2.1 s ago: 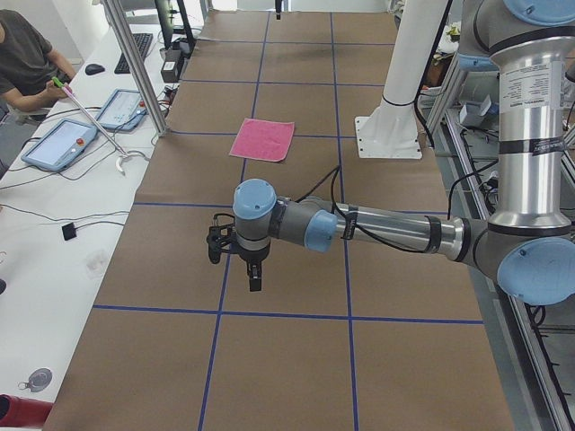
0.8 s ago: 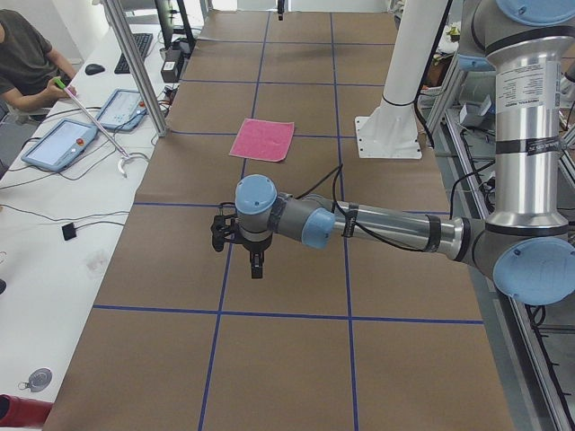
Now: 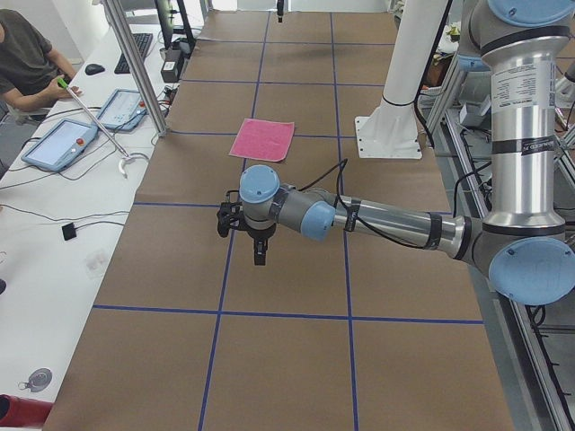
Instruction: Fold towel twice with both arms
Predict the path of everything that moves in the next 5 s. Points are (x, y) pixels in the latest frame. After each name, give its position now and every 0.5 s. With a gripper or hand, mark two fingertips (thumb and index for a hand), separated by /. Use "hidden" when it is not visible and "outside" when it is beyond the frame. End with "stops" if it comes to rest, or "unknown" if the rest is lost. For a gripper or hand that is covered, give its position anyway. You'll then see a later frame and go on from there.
robot's left gripper: (261, 260)/(263, 231) (264, 253)/(265, 226) (262, 228)/(261, 202) (263, 204)/(261, 180) (261, 190)/(258, 169) (263, 183)/(259, 163) (264, 182)/(261, 161) (266, 180)/(263, 160) (266, 180)/(263, 160) (267, 177)/(263, 158) (277, 166)/(272, 148)
robot's right gripper: (282, 23)/(283, 17) (281, 25)/(283, 19) (280, 35)/(283, 30) (276, 56)/(283, 51) (282, 87)/(293, 83) (289, 109)/(300, 105) (284, 119)/(295, 116) (287, 123)/(297, 119) (289, 125)/(297, 122) (293, 124)/(293, 124) (290, 119)/(290, 119)

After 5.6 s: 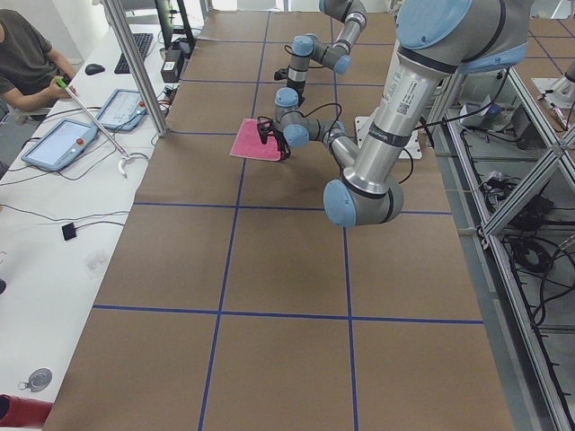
pink and grey towel: (262, 140) (262, 140) (262, 140) (263, 140) (264, 138) (272, 136) (282, 133) (289, 131) stops
hand on the right: (68, 84)/(75, 92) (66, 81)/(72, 89) (63, 78)/(68, 85) (62, 76)/(64, 82) (63, 76)/(59, 80) stops
robot's left gripper: (283, 159)/(280, 151) (283, 159)/(281, 152) (285, 161)/(283, 156) (285, 159)/(283, 156) (284, 155)/(284, 155) (295, 144)/(295, 144) (312, 136)/(312, 136) (316, 134)/(316, 134) (316, 134)/(316, 134) (316, 132)/(316, 132) (307, 133)/(307, 132)
robot's right gripper: (290, 118)/(290, 118) (290, 118)/(290, 118) (290, 118)/(290, 118) (289, 118)/(289, 118) (289, 117)/(289, 117) (294, 107)/(294, 107) (300, 103)/(300, 103) (310, 101)/(310, 101) (319, 102)/(319, 102) (320, 102)/(320, 102) (306, 97)/(306, 97)

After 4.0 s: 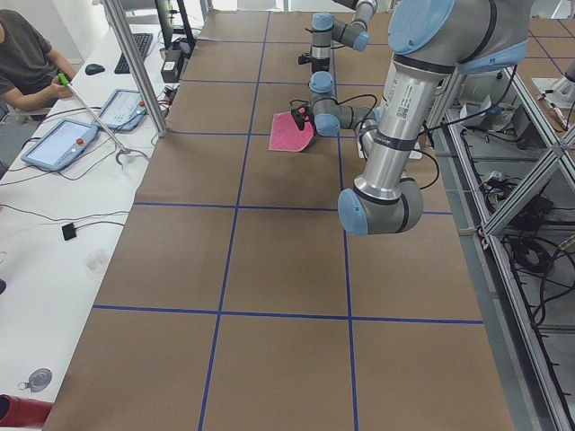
robot's left gripper: (316, 134)/(316, 134) (316, 132)/(316, 131) (306, 133)/(306, 132) (296, 133)/(296, 133) (288, 134)/(288, 134) (283, 136)/(283, 136) (280, 139)/(280, 139) (277, 142)/(277, 142) stops
robot's right gripper: (319, 102)/(319, 102) (320, 102)/(320, 102) (305, 97)/(305, 97) (292, 98)/(292, 98) (286, 100)/(286, 100) (283, 102)/(283, 102) (281, 104)/(281, 104) stops

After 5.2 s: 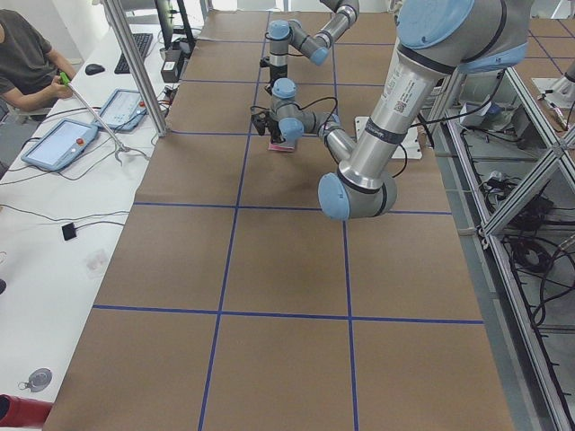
pink and grey towel: (283, 132) (283, 132) (283, 132) (283, 132) (283, 132) (283, 132) (283, 132) (283, 132) (284, 132) (289, 132) (297, 133)
hand on the right: (64, 75)/(57, 79) (64, 75)/(59, 79) (64, 75)/(59, 79) (64, 75)/(58, 79) (63, 75)/(58, 79) (66, 79)/(68, 84) (67, 81)/(76, 88) stops
robot's left gripper: (273, 142)/(273, 141) (274, 146)/(268, 135) (270, 142)/(263, 130) stops
robot's right gripper: (278, 106)/(279, 105) (274, 106)/(282, 104) (271, 105)/(287, 101) (279, 112)/(294, 107) (282, 114)/(295, 109) (284, 115)/(295, 110) (286, 115)/(294, 112) (288, 114)/(290, 113) (289, 110)/(289, 110) (299, 108)/(299, 108) (312, 112)/(313, 112)

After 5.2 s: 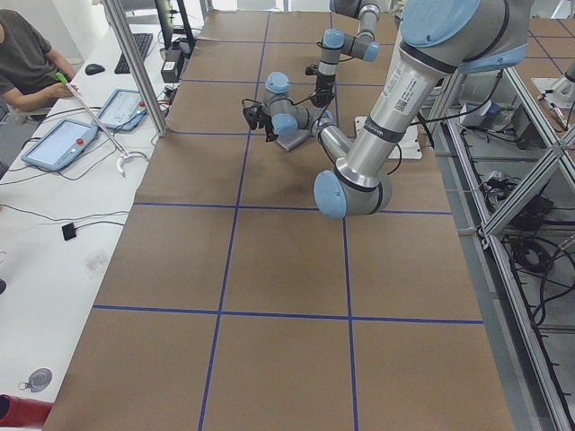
pink and grey towel: (300, 133) (302, 133) (303, 134) (304, 134) (304, 134) (304, 134) (304, 134) (304, 134) (297, 134) (289, 134) (282, 134)
robot's left gripper: (268, 141)/(261, 128) (268, 140)/(262, 128) (271, 142)/(264, 130) (283, 147)/(278, 137) (294, 148)/(290, 140) (296, 149)/(293, 142) (296, 148)/(294, 144) (294, 145)/(294, 145) (284, 135)/(283, 135) (265, 130)/(265, 130) (254, 128)/(253, 124)
robot's right gripper: (318, 115)/(318, 115) (327, 119)/(329, 119) (321, 116)/(333, 113) (300, 100)/(315, 97) (288, 94)/(304, 91) (288, 94)/(303, 91) (287, 93)/(303, 90) (285, 90)/(301, 87) (282, 87)/(298, 85) stops

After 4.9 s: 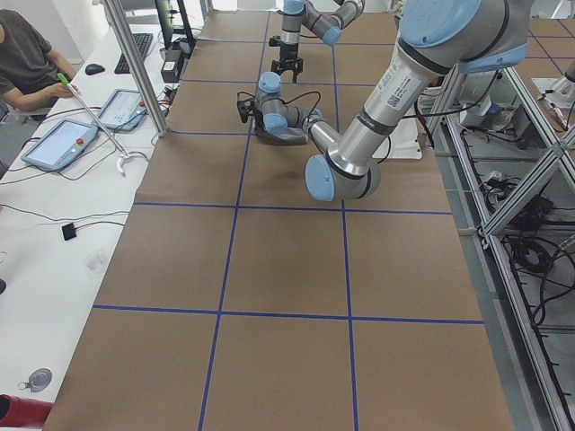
robot's left gripper: (256, 128)/(255, 127) (259, 131)/(254, 117) (278, 137)/(273, 127) (297, 141)/(293, 135) (304, 140)/(301, 134) (304, 141)/(301, 135) (302, 138)/(301, 136) (303, 133)/(303, 133) (304, 132)/(304, 132) (305, 130)/(305, 130) (313, 132)/(312, 132)

